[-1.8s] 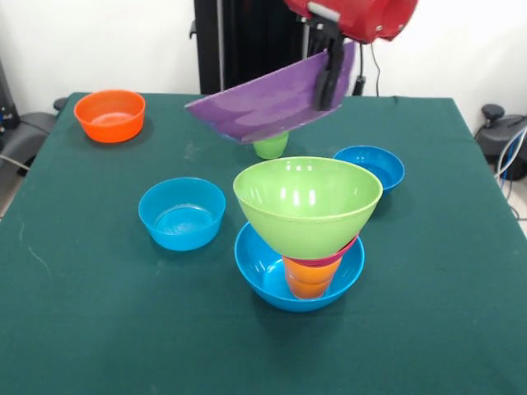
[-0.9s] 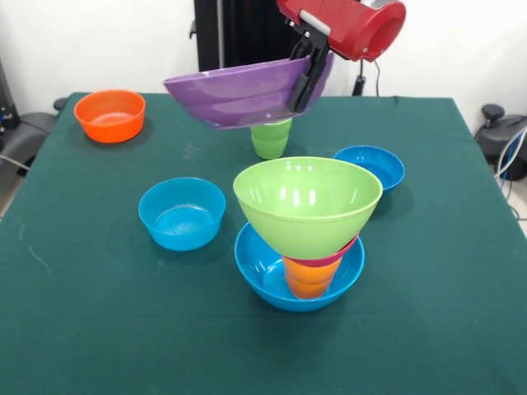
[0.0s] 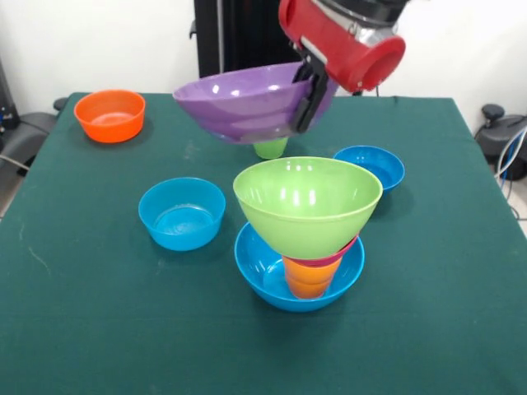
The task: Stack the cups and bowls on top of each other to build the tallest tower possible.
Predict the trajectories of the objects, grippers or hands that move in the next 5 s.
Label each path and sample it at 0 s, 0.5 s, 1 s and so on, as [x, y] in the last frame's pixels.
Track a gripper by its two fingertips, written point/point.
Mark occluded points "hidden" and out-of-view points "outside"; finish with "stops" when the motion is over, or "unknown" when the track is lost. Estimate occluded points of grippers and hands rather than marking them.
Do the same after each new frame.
purple bowl: [255, 102] [266, 142] [272, 167] [276, 175] [280, 178] [283, 213] [289, 243] [305, 237] [312, 218] [280, 297] hidden
large green bowl: [307, 206] [307, 206] [303, 207] [301, 212] [305, 216] [303, 243] [300, 267] [296, 266] [294, 260] [284, 318] [279, 349]
small pink bowl: [314, 237] [314, 237] [312, 238] [309, 239] [310, 239] [306, 250] [302, 260] [299, 260] [297, 258] [294, 264] [272, 233]
orange cup: [310, 268] [310, 268] [310, 268] [307, 268] [308, 269] [305, 270] [302, 272] [300, 271] [299, 270] [297, 268] [290, 253]
gripper: [292, 126]/[292, 126] [304, 169]/[304, 169] [317, 201]/[317, 201] [328, 212]/[328, 212] [333, 213]/[333, 213] [357, 233]/[329, 204] [372, 244]/[342, 215] [379, 233]/[346, 205] [376, 207]/[342, 181] [368, 184]/[336, 158] [370, 165]/[338, 141]

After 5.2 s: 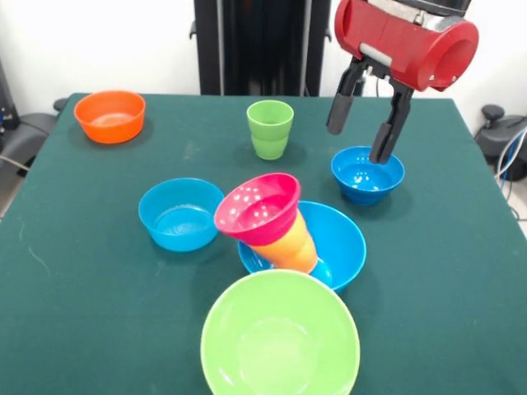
small pink bowl: [258, 209] [256, 212] [257, 222] [259, 230] [256, 218] [258, 210] [257, 217] [257, 226] [257, 224] [256, 216] [257, 214]
orange cup: [286, 243] [285, 245] [286, 252] [288, 256] [286, 250] [286, 244] [286, 249] [287, 254] [286, 253] [285, 248] [285, 247]
gripper: [372, 158]/[340, 134] [373, 158]/[341, 135] [376, 145]/[344, 123] [443, 1]/outside outside outside outside outside outside outside outside

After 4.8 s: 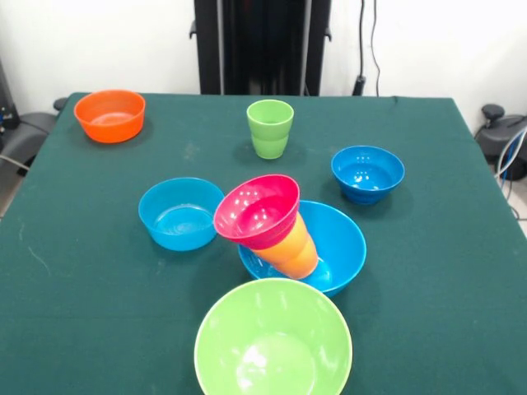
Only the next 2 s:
small pink bowl: [257, 211] [256, 218] [257, 223] [257, 223] [256, 218]

